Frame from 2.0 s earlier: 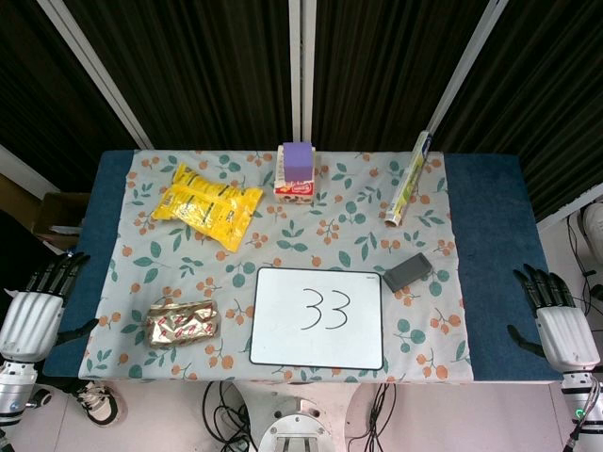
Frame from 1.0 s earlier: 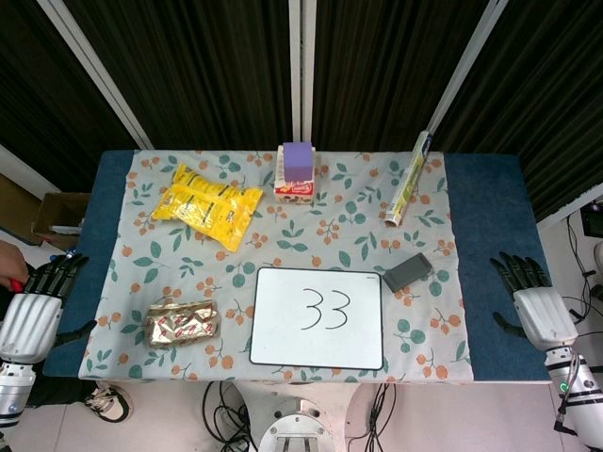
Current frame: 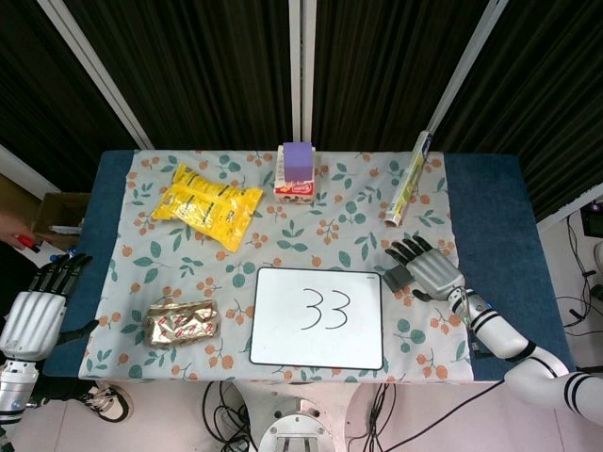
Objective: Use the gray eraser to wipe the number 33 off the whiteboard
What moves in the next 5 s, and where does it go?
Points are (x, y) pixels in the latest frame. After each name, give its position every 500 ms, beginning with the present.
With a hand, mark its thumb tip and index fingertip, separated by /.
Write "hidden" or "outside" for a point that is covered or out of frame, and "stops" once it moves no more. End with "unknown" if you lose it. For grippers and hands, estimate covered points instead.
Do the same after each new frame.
gray eraser: (408, 272) (408, 272) (408, 272) (408, 272) (408, 273) (406, 272) (403, 269) (375, 315) (364, 340) (354, 335) (345, 332)
left robot hand: (98, 322)/(91, 256) (98, 320)/(90, 255) (99, 320)/(93, 255) (100, 319)/(94, 254) (100, 319)/(95, 254) (100, 319)/(94, 254) (99, 320)/(92, 255) (97, 319)/(89, 254) (93, 321)/(85, 256) (88, 322)/(79, 257) (87, 322)/(78, 257)
right robot hand: (414, 291)/(385, 250) (413, 288)/(391, 255) (410, 286)/(391, 260) (410, 287)/(392, 262) (409, 286)/(393, 263) (407, 286)/(391, 262) (403, 282)/(390, 258) (380, 327)/(361, 304) (367, 350)/(346, 331) (358, 346)/(337, 327) (349, 343)/(326, 324)
human hand: (22, 248)/(34, 240) (23, 269)/(37, 258) (21, 234)/(34, 227) (33, 271)/(46, 261) (27, 263)/(41, 252) (26, 233)/(39, 226) (19, 292)/(33, 281) (24, 255)/(39, 246) (18, 235)/(30, 229) (20, 278)/(34, 266) (24, 261)/(38, 250)

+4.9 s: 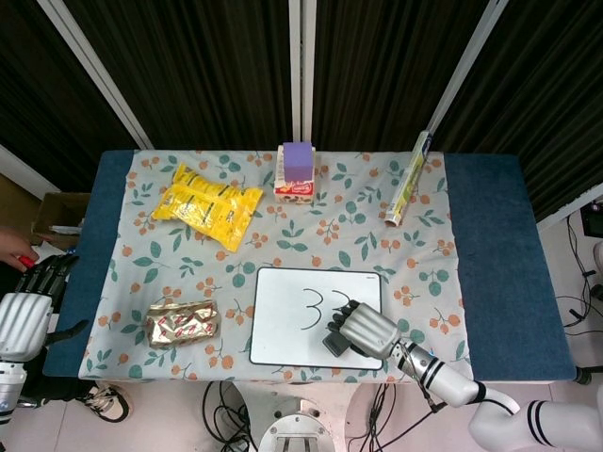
gray eraser: (348, 334) (334, 322) (332, 303) (336, 288) (335, 280) (319, 288) (318, 308) (317, 323) (313, 323) (311, 298) (324, 271)
left robot hand: (88, 322)/(78, 257) (85, 323)/(75, 259) (82, 322)/(73, 259) (81, 322)/(71, 259) (80, 322)/(71, 259) (78, 323)/(68, 259) (80, 325)/(69, 260) (80, 325)/(69, 261) (78, 325)/(67, 260) (73, 324)/(60, 260) (70, 324)/(57, 260)
right robot hand: (351, 346)/(329, 327) (337, 334)/(317, 315) (335, 315)/(317, 294) (338, 299)/(322, 277) (336, 291)/(321, 268) (320, 299)/(305, 276) (320, 319)/(303, 298) (320, 335)/(301, 314) (316, 334)/(296, 314) (313, 309)/(295, 288) (325, 283)/(311, 261)
human hand: (24, 270)/(38, 258) (25, 225)/(39, 218) (15, 269)/(29, 257) (27, 265)/(41, 254) (28, 254)/(41, 245) (21, 272)/(35, 260) (25, 246)/(38, 237) (25, 256)/(39, 247) (26, 267)/(41, 257) (27, 238)/(39, 231) (26, 247)/(40, 239)

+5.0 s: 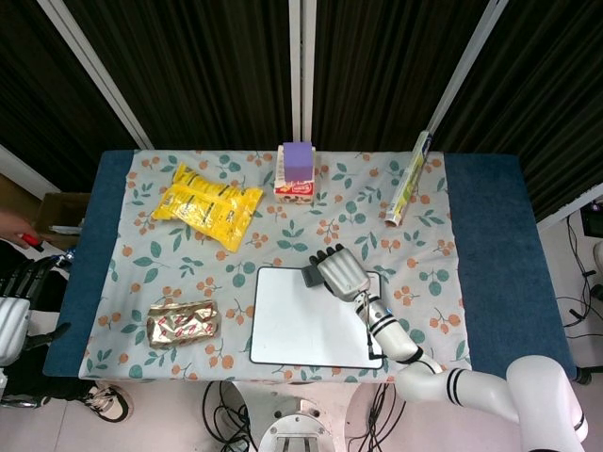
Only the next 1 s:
gray eraser: (324, 271) (346, 252) (400, 259)
left robot hand: (70, 324)/(57, 260) (72, 326)/(57, 261) (81, 325)/(70, 261)
right robot hand: (325, 283)/(311, 261) (347, 265)/(334, 240) (398, 271)/(389, 246)
human hand: (26, 247)/(40, 239) (17, 274)/(31, 263) (24, 248)/(36, 239)

